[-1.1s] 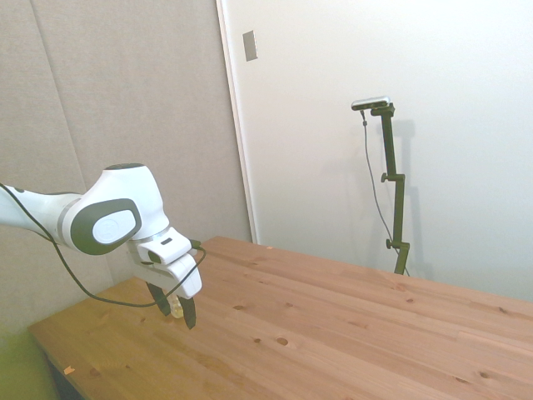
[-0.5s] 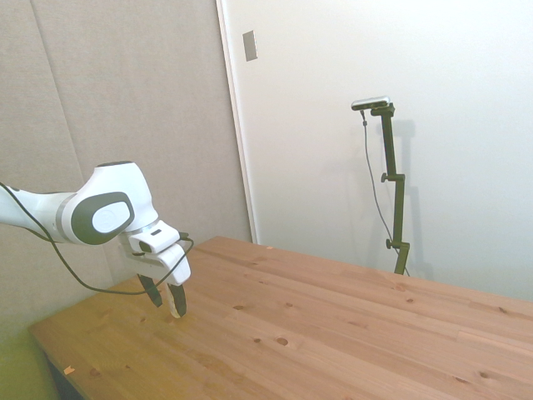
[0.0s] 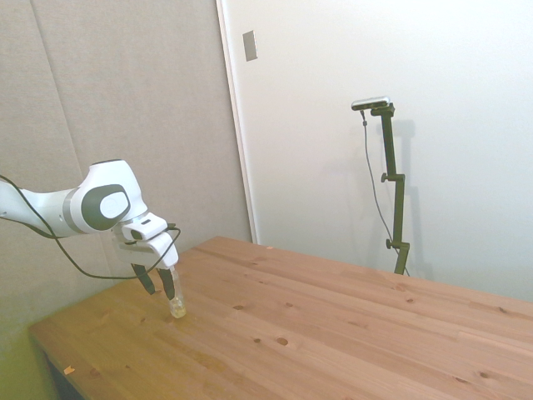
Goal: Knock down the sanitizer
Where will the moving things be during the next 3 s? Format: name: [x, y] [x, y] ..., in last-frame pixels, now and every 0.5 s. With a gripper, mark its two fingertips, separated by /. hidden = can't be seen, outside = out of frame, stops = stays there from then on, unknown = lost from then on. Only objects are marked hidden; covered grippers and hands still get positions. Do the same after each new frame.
clear sanitizer pump bottle: [172, 288] [177, 287] [181, 286] [194, 287] [215, 292] stops
gripper: [172, 294]/[153, 289] [160, 294]/[149, 292] [163, 289]/[160, 289] [184, 277]/[184, 277] [212, 268]/[212, 268] [215, 265]/[215, 265] [202, 271]/[196, 269]

